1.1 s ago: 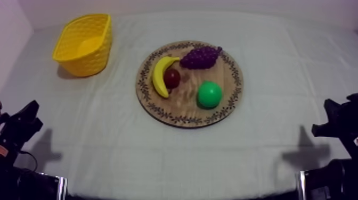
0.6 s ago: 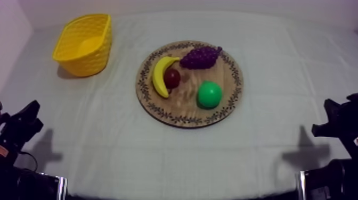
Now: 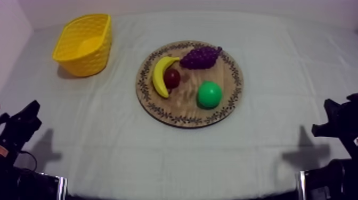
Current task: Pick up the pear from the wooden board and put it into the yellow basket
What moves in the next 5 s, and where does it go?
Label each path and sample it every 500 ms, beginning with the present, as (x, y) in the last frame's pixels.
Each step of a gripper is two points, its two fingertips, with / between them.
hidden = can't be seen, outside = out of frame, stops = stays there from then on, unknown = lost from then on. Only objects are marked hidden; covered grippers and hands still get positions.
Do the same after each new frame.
robot's left gripper: (38, 105)/(38, 105) (31, 91)/(31, 91) (13, 27)/(13, 27) outside outside (196, 42)/(201, 43) (184, 72)/(191, 73) (159, 63)/(204, 74) (163, 70)/(206, 83) (179, 87)/(220, 104) (194, 84)/(231, 99)

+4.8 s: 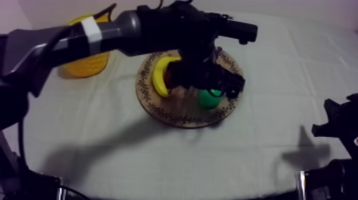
green pear: (209, 94) (209, 94) (210, 95) (206, 87) (169, 33) (98, 0) (74, 19) (77, 34) (86, 40) (93, 42) (96, 41)
robot's left gripper: (187, 86)/(226, 102) (197, 86)/(232, 101) (194, 90)/(223, 102) (196, 91)/(217, 101) (168, 28)/(192, 31) outside (66, 27)/(83, 22) (73, 42)/(90, 38) (70, 45)/(93, 40) (56, 37)/(68, 33) (21, 38)/(21, 38)

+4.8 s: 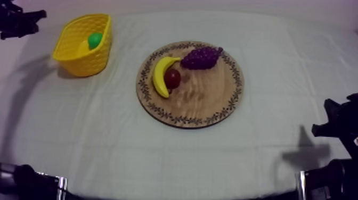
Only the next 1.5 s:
robot's left gripper: (35, 33)/(37, 32) (18, 66)/(18, 66) (27, 102)/(28, 102) (27, 105)/(27, 105)

